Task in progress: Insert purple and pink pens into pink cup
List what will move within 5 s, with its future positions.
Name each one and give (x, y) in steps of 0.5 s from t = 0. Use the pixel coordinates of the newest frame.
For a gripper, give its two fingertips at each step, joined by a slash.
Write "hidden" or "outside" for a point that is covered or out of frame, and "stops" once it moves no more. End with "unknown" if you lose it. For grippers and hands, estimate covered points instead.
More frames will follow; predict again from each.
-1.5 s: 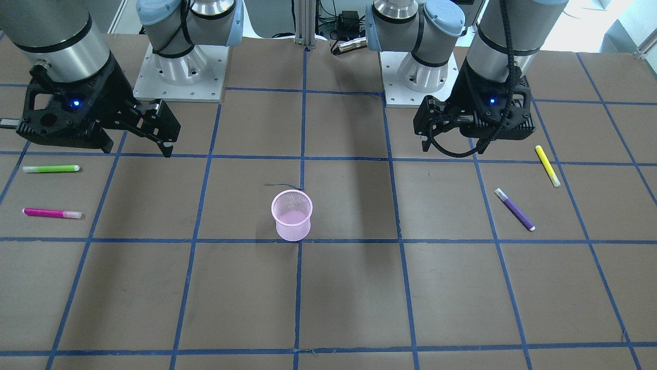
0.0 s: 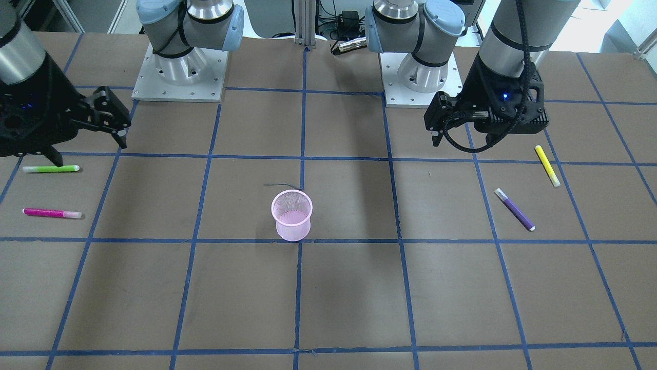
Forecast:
pink pen: (52, 214) (52, 214) (52, 214) (52, 214) (52, 214) (52, 214) (52, 214) (47, 213) (40, 210) (51, 197) (140, 190)
purple pen: (514, 209) (514, 209) (514, 209) (514, 209) (514, 209) (514, 209) (514, 209) (514, 209) (514, 209) (509, 211) (535, 225)
robot's left gripper: (484, 144)/(436, 144) (491, 150)/(442, 150) (526, 159)/(482, 164) (574, 173)/(540, 186) (571, 200)/(544, 216) (557, 212)/(532, 228) (546, 217)/(523, 233) (536, 218)/(514, 233) (532, 222)/(517, 233) (526, 227)/(522, 230) (555, 239)/(550, 243)
robot's right gripper: (121, 144)/(62, 160) (48, 135)/outside (11, 131)/outside (6, 159)/outside (28, 184)/(10, 219) (40, 195)/(26, 227) (50, 205)/(41, 225) (43, 211)/(39, 218) (32, 208)/(28, 216) (43, 194)/(39, 203) (124, 184)/(120, 194)

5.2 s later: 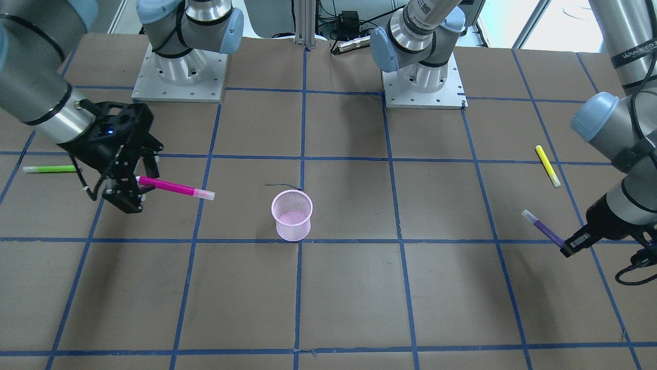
pink pen: (177, 188) (226, 195) (275, 201) (285, 205) (286, 208) (286, 211) stops
purple pen: (545, 230) (539, 232) (534, 233) (499, 236) (457, 240) (415, 244) (376, 236) (338, 225) (302, 215) stops
robot's left gripper: (567, 249)/(562, 253) (558, 255)/(553, 258) (556, 254)/(550, 257) (553, 258)/(546, 260) (535, 270)/(527, 273) (449, 265)/(441, 267) (357, 245)/(349, 248) (321, 226)/(314, 229) (313, 222)/(306, 225) (314, 219)/(306, 222) (321, 212)/(293, 223)
robot's right gripper: (163, 184)/(159, 194) (230, 184)/(227, 193) (257, 190)/(256, 199) (260, 194)/(259, 207) (245, 189)/(240, 220) (198, 188)/(182, 216) (197, 173)/(157, 196) (202, 152)/(149, 168) (200, 139)/(144, 148) (198, 134)/(142, 138) (197, 130)/(141, 133)

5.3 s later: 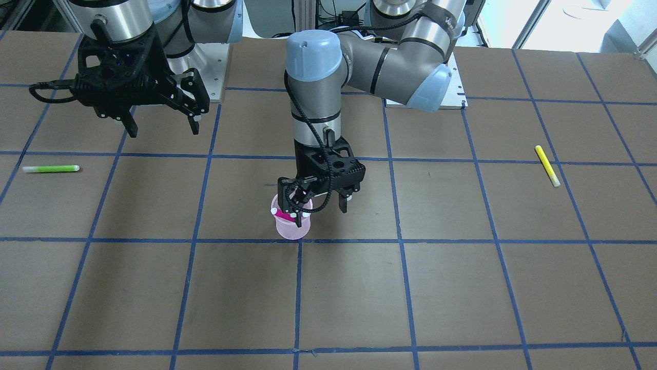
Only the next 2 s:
robot's left gripper: (340, 212)/(299, 224) (408, 207)/(364, 216) (462, 168)/(414, 170) (482, 150)/(433, 150) (480, 128)/(432, 125)

